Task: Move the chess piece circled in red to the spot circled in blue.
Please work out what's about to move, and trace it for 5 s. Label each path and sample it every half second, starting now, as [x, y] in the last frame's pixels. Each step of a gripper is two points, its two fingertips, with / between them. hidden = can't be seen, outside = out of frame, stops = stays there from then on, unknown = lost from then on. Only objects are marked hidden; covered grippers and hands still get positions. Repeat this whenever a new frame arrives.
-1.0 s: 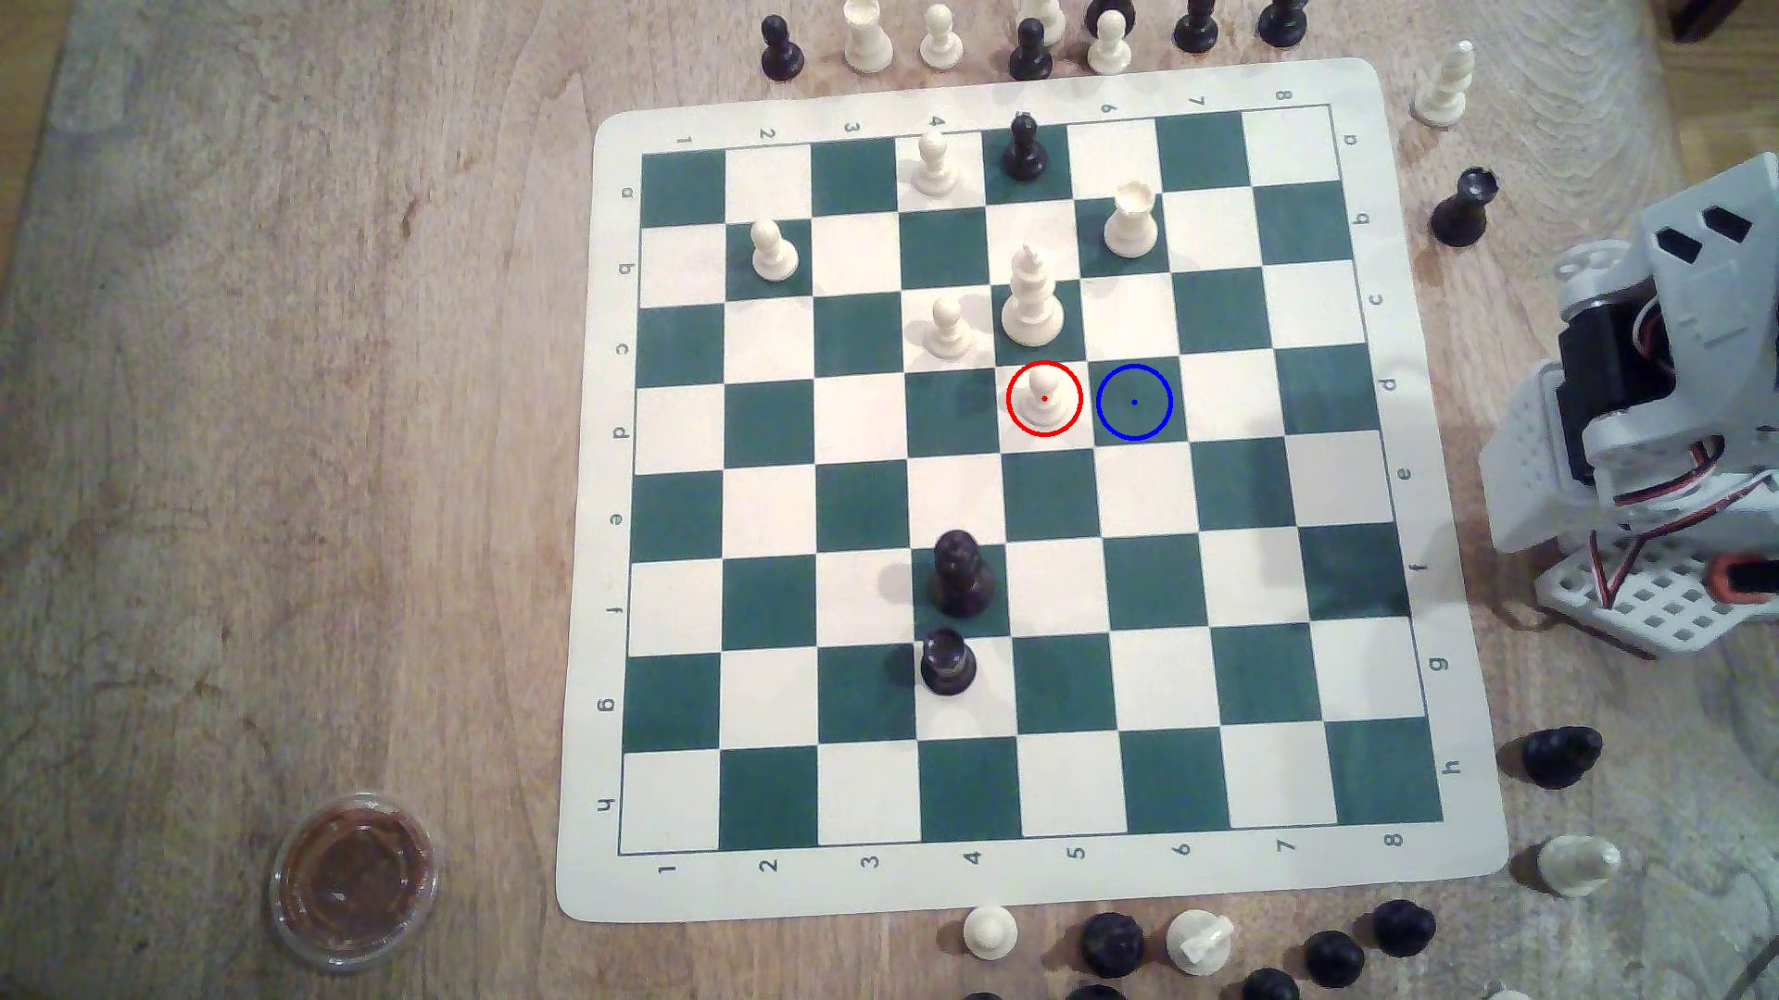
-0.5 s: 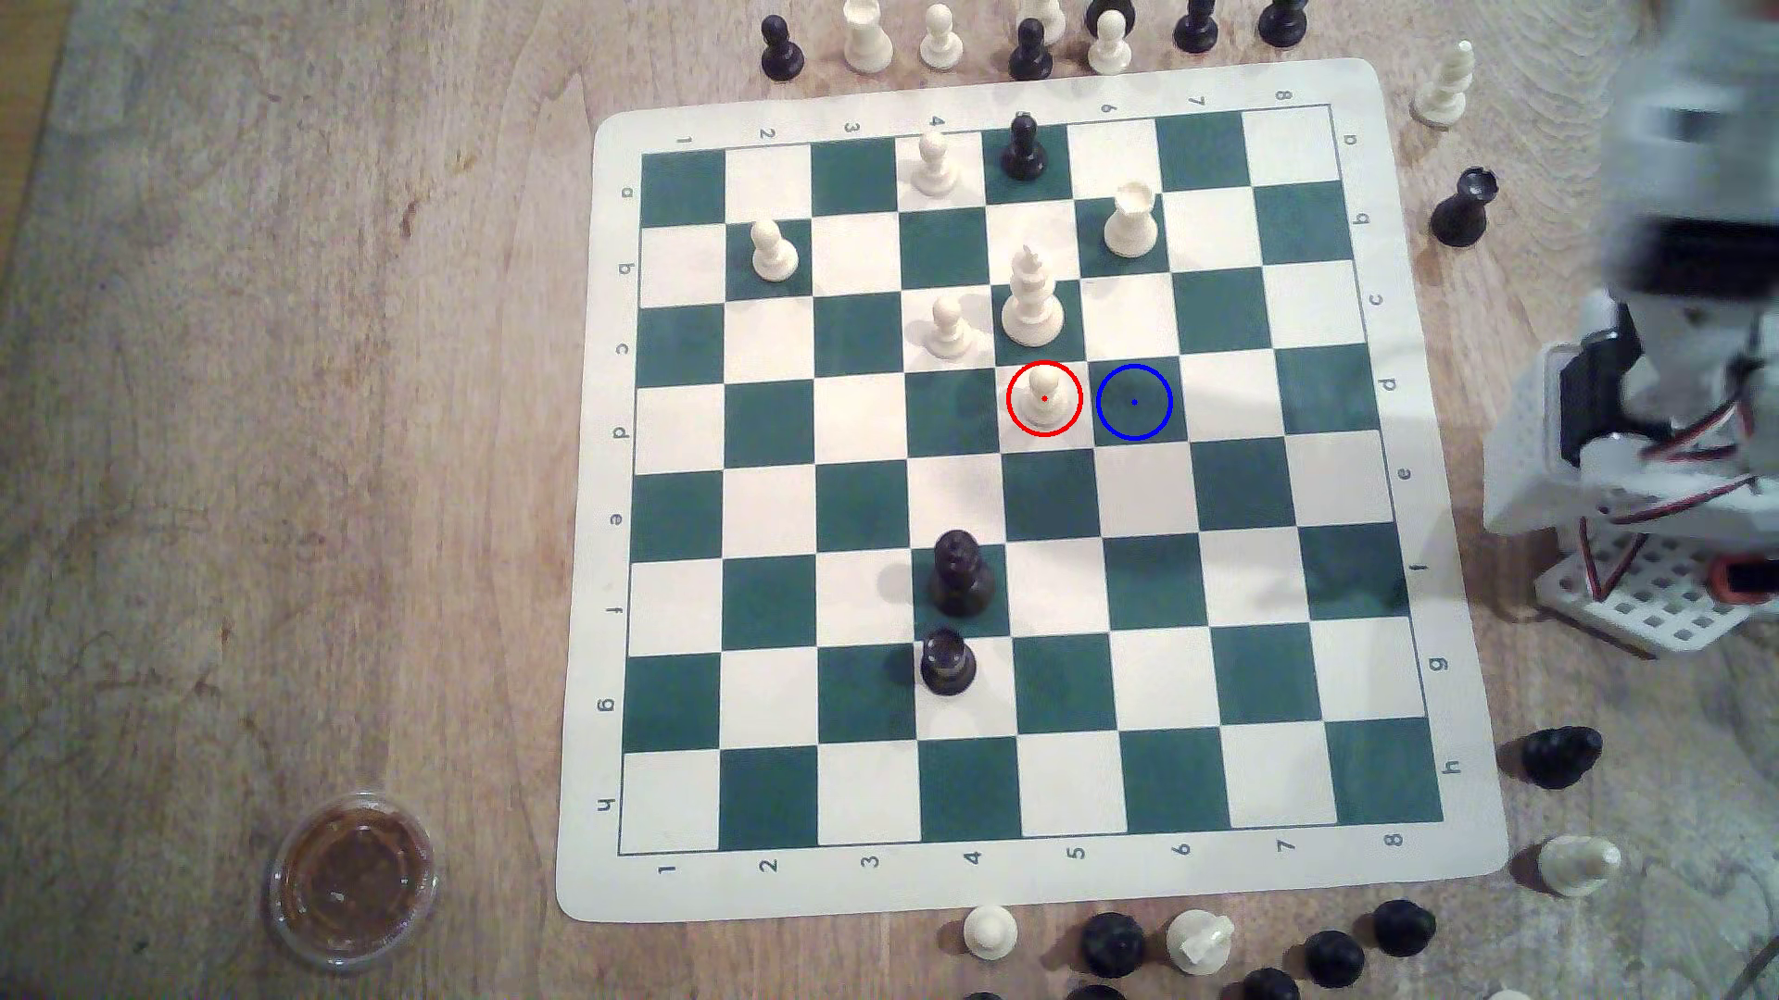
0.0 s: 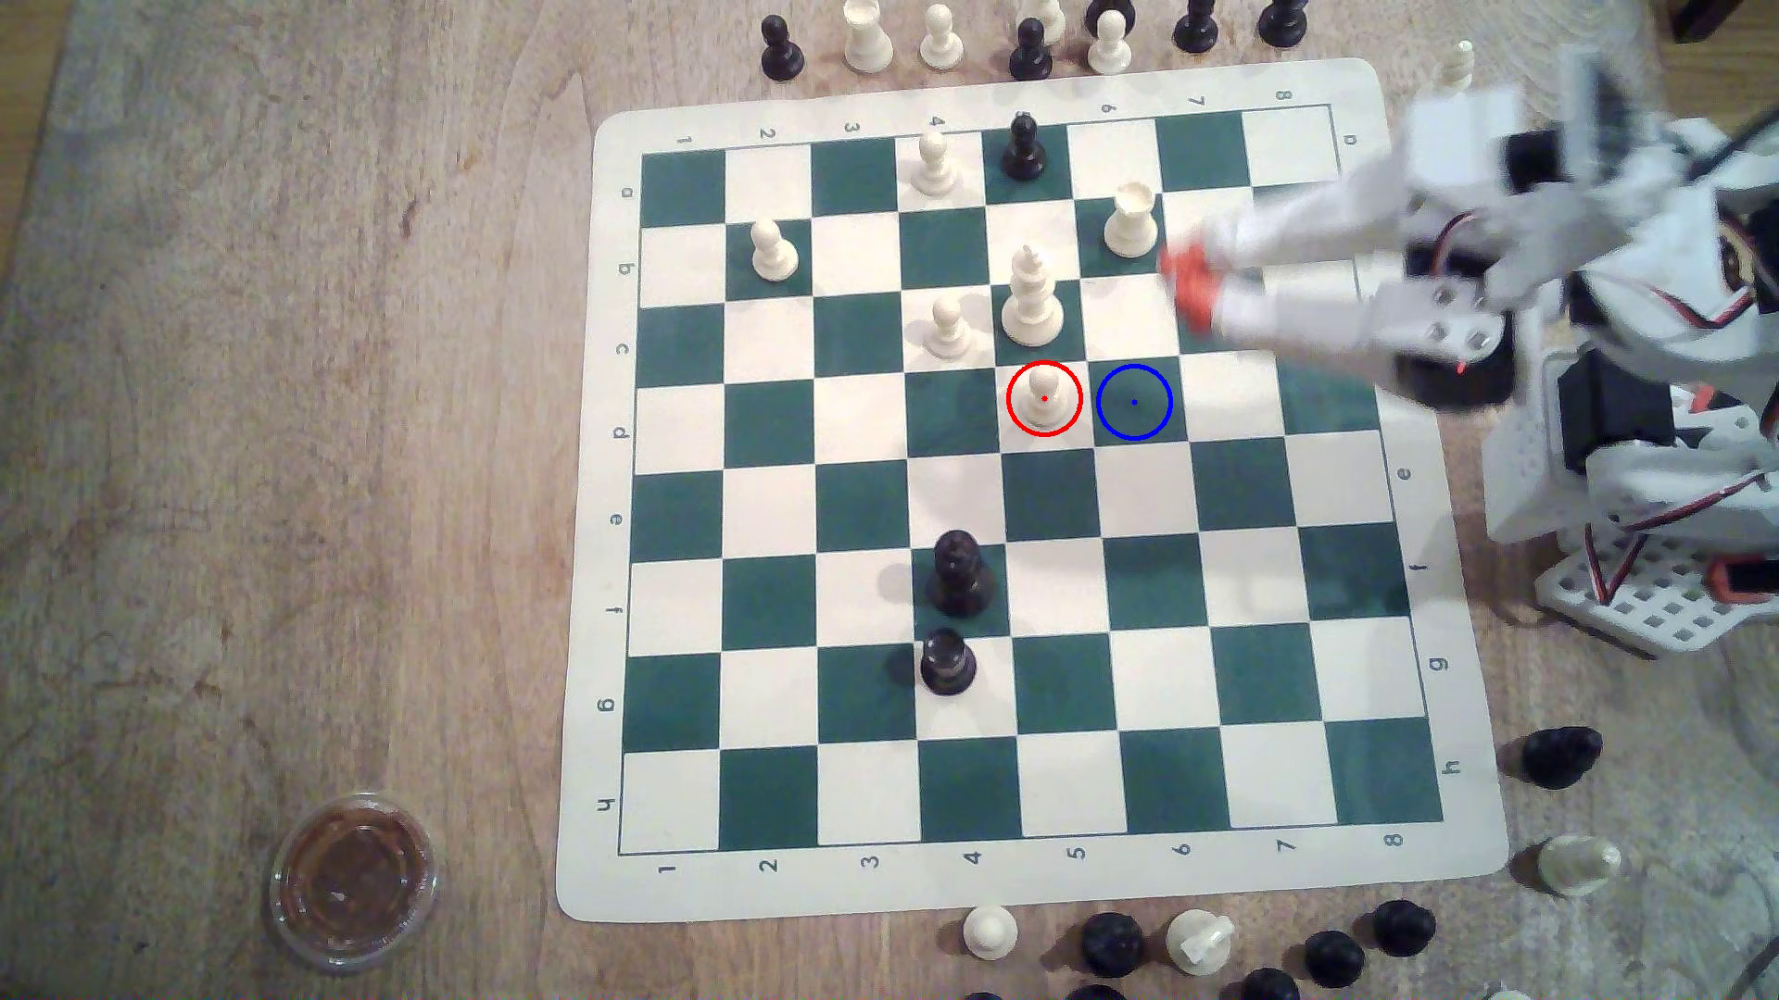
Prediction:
white pawn: [1042, 397] [1042, 397] [1042, 397] [1042, 397] [1042, 397] [1042, 397] [1042, 397] [1042, 397] [1042, 397] [1045, 393] [1086, 388]
gripper: [1160, 362]/[1160, 361] [1149, 432]/[1150, 416] [1132, 405]/[1149, 362] [1102, 421]/[1122, 369] [1073, 433]/[1091, 387] [1025, 423]/[1041, 376] [1020, 395]/[1036, 348] [1026, 408]/[1040, 364] [1018, 405]/[1030, 366] [1016, 414]/[1021, 398] [1050, 392]/[1055, 374]

